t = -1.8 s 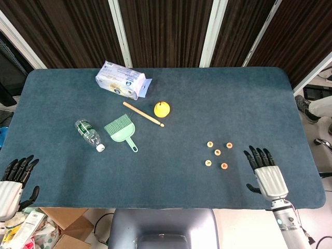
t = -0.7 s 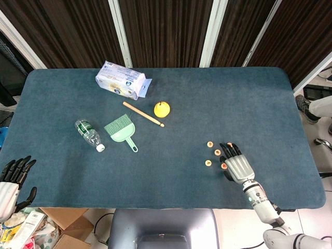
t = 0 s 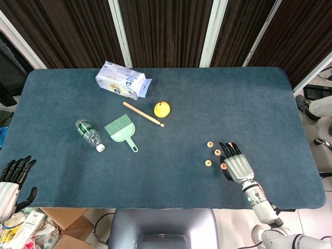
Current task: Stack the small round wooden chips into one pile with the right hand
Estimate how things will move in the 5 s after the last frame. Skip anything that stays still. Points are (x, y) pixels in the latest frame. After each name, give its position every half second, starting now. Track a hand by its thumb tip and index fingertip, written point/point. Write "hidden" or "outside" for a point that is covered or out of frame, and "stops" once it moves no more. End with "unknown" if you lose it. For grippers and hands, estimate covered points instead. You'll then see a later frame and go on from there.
round wooden chip: (224, 166) (207, 161) stops
round wooden chip: (217, 153) hidden hidden hidden hidden (217, 153) (217, 153) (215, 155) (209, 159) (210, 162) (211, 162)
left robot hand: (35, 188)/(35, 160) (33, 188)/(34, 160) (33, 188)/(34, 160) (34, 188)/(34, 160) (33, 188)/(34, 160) (33, 188)/(33, 160) (33, 188)/(33, 160) (32, 188)/(32, 161) (30, 189)/(30, 161) stops
right robot hand: (224, 170)/(222, 161) (208, 165)/(205, 157) (209, 167)/(206, 158) (209, 167)/(205, 157) (215, 162)/(211, 151) (220, 157)/(217, 146) (218, 157)/(215, 148) (215, 159)/(212, 150) (210, 163)/(207, 155) (210, 165)/(207, 157) (211, 166)/(208, 156)

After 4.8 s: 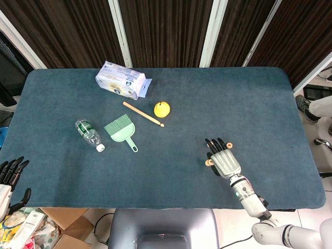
round wooden chip: (229, 145) (229, 145) hidden (229, 145) (229, 145) (229, 146) (211, 155) (212, 160) stops
right robot hand: (212, 165)/(209, 157) (211, 166)/(206, 155) (222, 160)/(216, 144) (235, 149)/(231, 136) (230, 149)/(228, 141) (229, 149)/(227, 142) (211, 158)/(209, 150) (212, 163)/(209, 156) (212, 164)/(209, 156) (212, 165)/(208, 156) (216, 159)/(212, 147)

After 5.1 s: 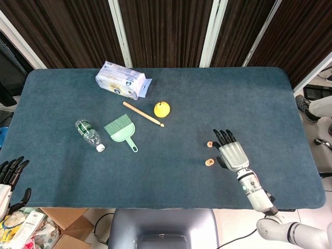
round wooden chip: (210, 144) (210, 144) (210, 144) (210, 144) (209, 146) (208, 151) (212, 161) stops
right robot hand: (217, 157)/(213, 144) (214, 149)/(209, 136) (211, 148)/(208, 137) (211, 148)/(208, 140) (210, 149)/(207, 141) (209, 155)/(207, 147) (213, 164)/(210, 156) (213, 164)/(209, 156) (215, 163)/(208, 152) (216, 164)/(209, 151) (215, 166)/(208, 154)

